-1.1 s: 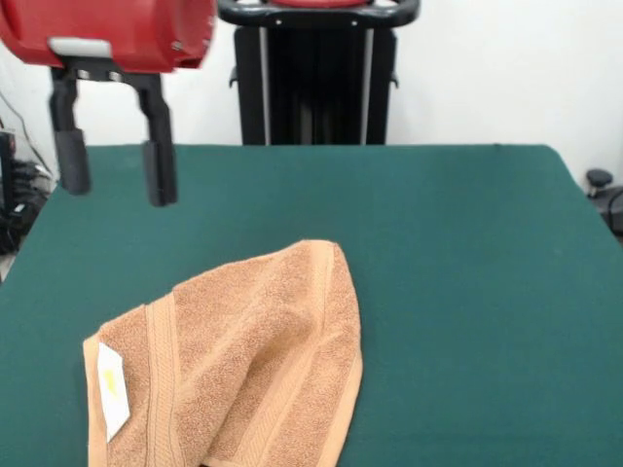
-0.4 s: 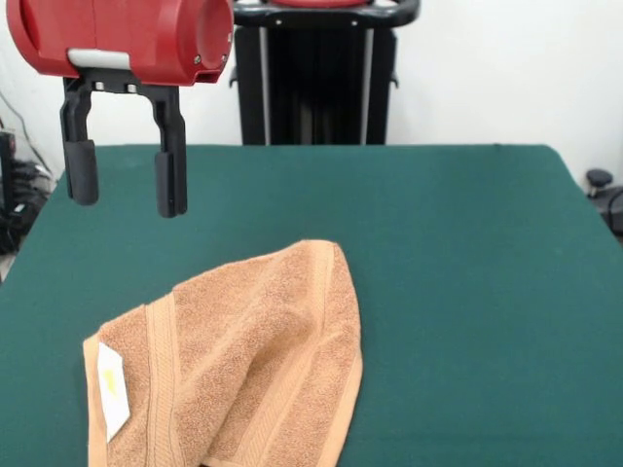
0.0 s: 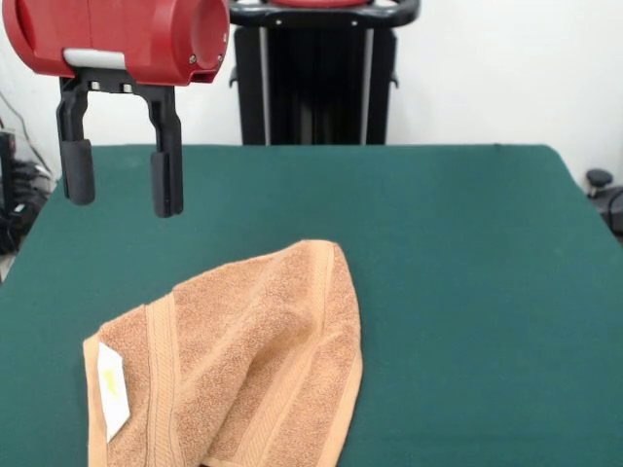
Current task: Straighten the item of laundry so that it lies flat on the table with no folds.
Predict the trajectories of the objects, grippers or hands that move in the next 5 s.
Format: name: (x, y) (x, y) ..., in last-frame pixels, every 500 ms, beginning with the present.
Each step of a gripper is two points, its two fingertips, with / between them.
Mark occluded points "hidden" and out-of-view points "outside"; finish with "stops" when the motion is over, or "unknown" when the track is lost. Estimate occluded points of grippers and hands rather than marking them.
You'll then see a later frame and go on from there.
gripper: (157, 212)/(95, 202) (159, 219)/(97, 208) (174, 257)/(117, 246) (188, 304)/(136, 292) (191, 326)/(144, 313) (183, 295)/(136, 282) (163, 244)/(112, 231) (162, 231)/(111, 218) (199, 229)/(153, 217) (210, 214)/(166, 203) (200, 215)/(156, 204)

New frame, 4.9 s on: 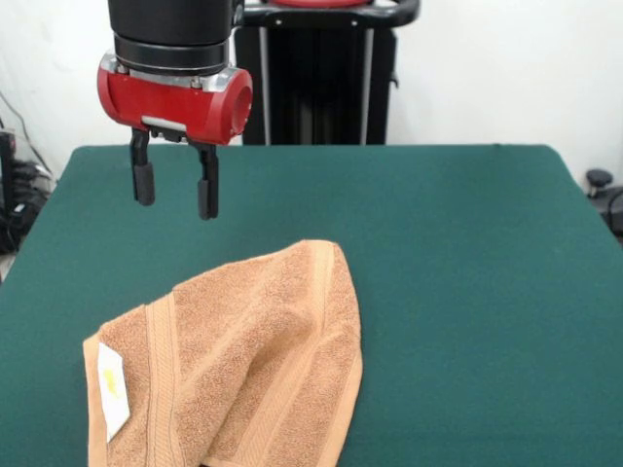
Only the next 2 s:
gripper: (203, 214)/(158, 203) (201, 222)/(157, 211) (206, 244)/(163, 233) (192, 274)/(148, 263) (153, 302)/(108, 288)

